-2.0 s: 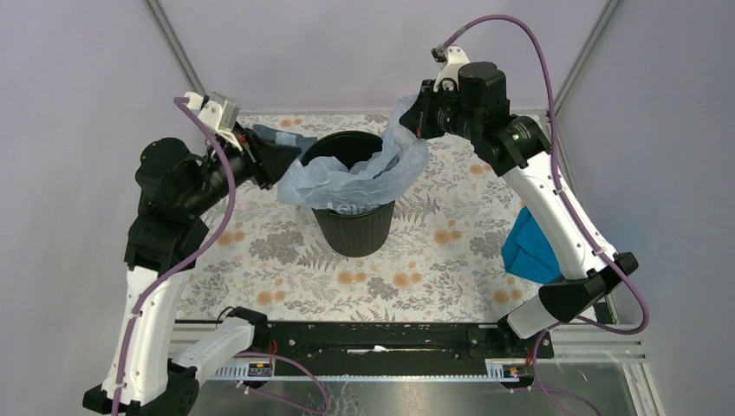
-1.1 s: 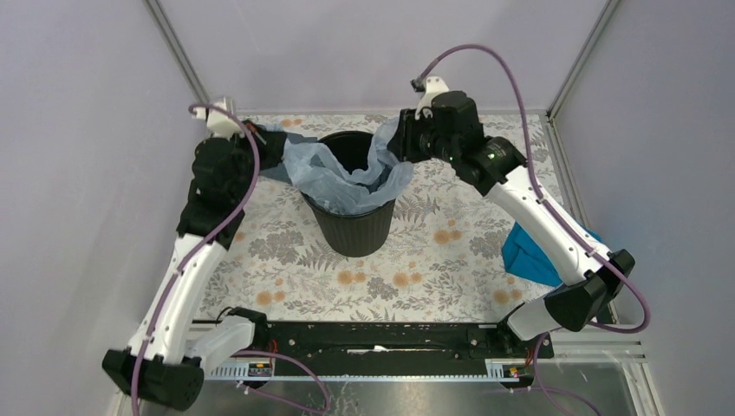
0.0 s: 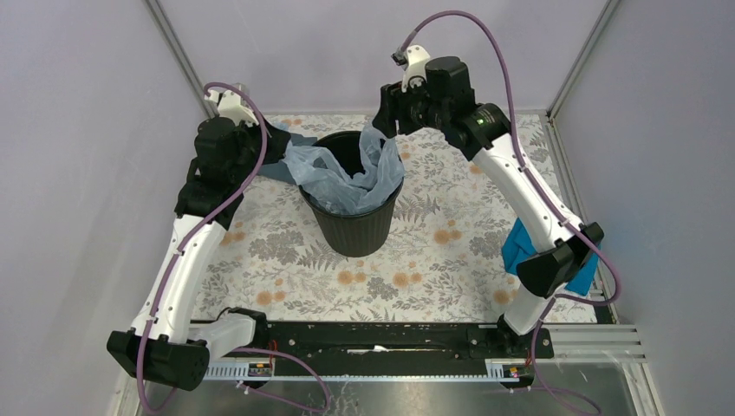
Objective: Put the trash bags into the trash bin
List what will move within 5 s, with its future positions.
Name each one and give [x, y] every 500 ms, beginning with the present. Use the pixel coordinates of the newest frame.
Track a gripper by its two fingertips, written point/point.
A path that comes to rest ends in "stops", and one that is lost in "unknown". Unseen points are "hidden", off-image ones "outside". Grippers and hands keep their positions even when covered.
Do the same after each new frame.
translucent light blue trash bag: [349, 179] [348, 168] [350, 164] [349, 165] [348, 167] [347, 169] [346, 172] [346, 172] [348, 174] [356, 176] [363, 178]
robot's left gripper: [288, 133]/[288, 133] [263, 122]/[263, 122] [269, 128]/[269, 128] [282, 173]/[282, 173] [293, 188]/[293, 188] [302, 196]/[302, 196] stops
robot's right gripper: [374, 123]/[391, 115] [431, 120]/[431, 120] [436, 117]/[436, 117] [422, 158]/[424, 158] [434, 136]/[462, 133] [347, 147]/[368, 125] [329, 157]/[345, 137] [335, 157]/[343, 147] [352, 165]/[352, 165] [368, 198]/[368, 198] [384, 208]/[384, 208]

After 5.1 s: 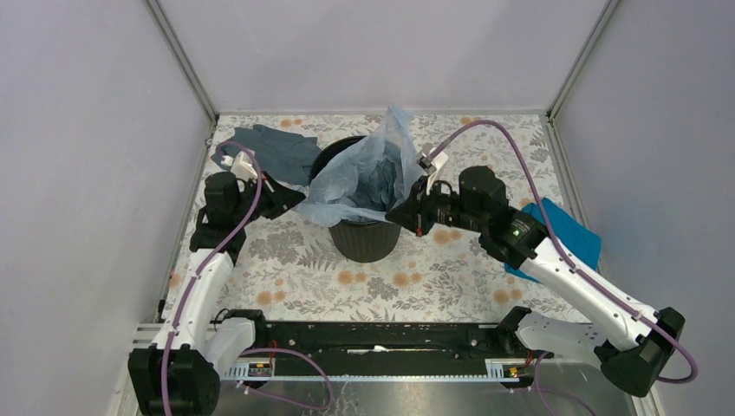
translucent light blue trash bag: [364, 178] [364, 182] [364, 185] [364, 184] [371, 184] [376, 186] [375, 182] [373, 180] [372, 179] [366, 175] [362, 170]
robot's left gripper: [303, 194]/[303, 194] [299, 196]/[299, 196] [280, 197]/[282, 198] [259, 218]/[276, 203] [287, 225]/[297, 200] [318, 207]/[328, 191] [323, 164]/[323, 164] [328, 149]/[328, 149] [321, 152]/[321, 152] [278, 173]/[302, 164] [303, 209]/[321, 196]
robot's right gripper: [386, 214]/[386, 214] [394, 229]/[394, 229] [394, 229]/[394, 229] [397, 229]/[397, 229] [397, 235]/[397, 235] [393, 236]/[393, 236] [380, 224]/[380, 224] [393, 220]/[415, 214] [419, 161]/[456, 157] [422, 172]/[429, 172] [416, 165]/[422, 165]

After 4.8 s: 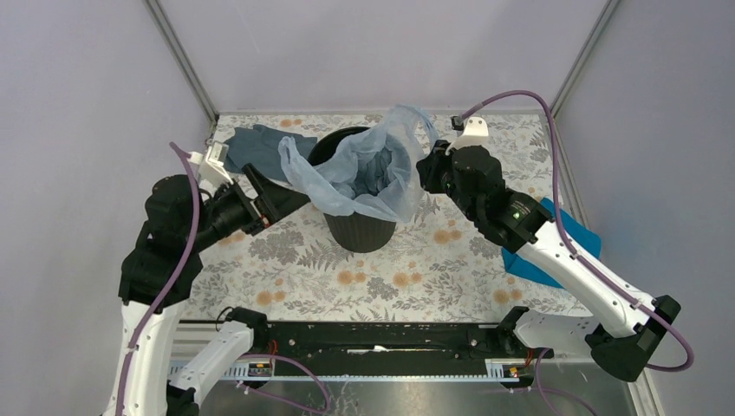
robot's left gripper: [291, 207]/[309, 195] [305, 202]/[324, 188] [311, 211]/[312, 210] [309, 221]/[309, 221] [307, 217]/[310, 215] [268, 229]/[290, 221] [255, 186]/[287, 173] [268, 185]/[282, 173] [280, 173]/[280, 173] [288, 196]/[288, 196] [300, 210]/[300, 210]
robot's right gripper: [418, 163]/[423, 163] [417, 167]/[422, 167] [419, 188]/[427, 187] [418, 188]/[420, 188] [413, 189]/[422, 188] [426, 200]/[455, 191] [400, 137]/[431, 120] [393, 134]/[400, 131] [407, 123]/[410, 123] [395, 134]/[399, 134] [403, 155]/[423, 158]

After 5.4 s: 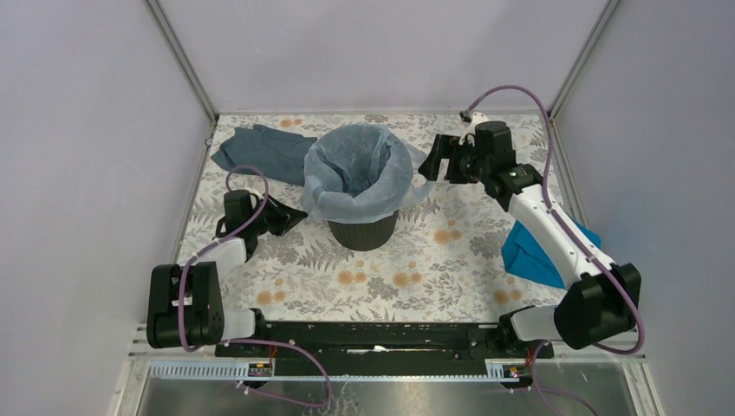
black ribbed trash bin: [361, 187] [361, 187] [361, 187] [361, 187] [363, 188] [366, 190] [367, 191] [366, 189] [364, 185] [370, 181] [373, 178]
robot's left gripper: [306, 213]/[306, 213] [319, 228]/[319, 228] [326, 230]/[326, 230] [321, 231]/[322, 230] [319, 231]/[320, 230] [318, 231]/[320, 229] [302, 227]/[313, 217] [315, 228]/[323, 222] [320, 227]/[329, 221] [318, 229]/[330, 220] [320, 231]/[335, 220]
robot's right gripper: [420, 170]/[447, 171] [417, 199]/[418, 199] [413, 213]/[424, 215] [430, 141]/[463, 139] [414, 173]/[445, 170] [401, 153]/[435, 149] [372, 147]/[403, 136] [344, 191]/[371, 179] [339, 185]/[369, 175] [356, 161]/[386, 150] [353, 191]/[381, 180]

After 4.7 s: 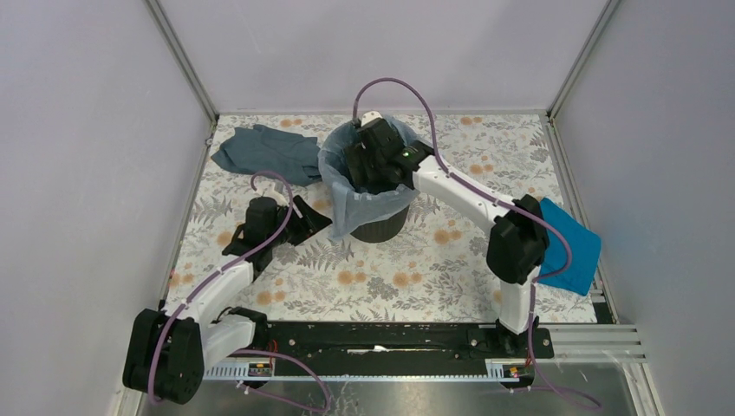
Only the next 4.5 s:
translucent light blue trash bag: [370, 172] [370, 171] [371, 170] [371, 170] [372, 169] [381, 146] [391, 122] [398, 108] stops
black ribbed trash bin: [373, 178] [373, 178] [373, 178] [373, 177] [373, 177] [383, 157] [392, 136] [399, 121] stops
robot's left gripper: [318, 228]/[330, 220] [313, 229]/[333, 218] [313, 229]/[333, 220] [322, 236]/[337, 230] [337, 238]/[349, 232] [349, 231]/[362, 225] [371, 197]/[387, 186] [375, 172]/[394, 164] [318, 161]/[344, 164] [186, 130]/[232, 139]
robot's right gripper: [358, 178]/[387, 166] [350, 192]/[378, 183] [353, 198]/[381, 189] [351, 171]/[381, 162] [364, 155]/[396, 144] [411, 194]/[444, 180] [423, 195]/[456, 182] [446, 198]/[481, 186] [481, 180]/[520, 167] [521, 163]/[562, 154]

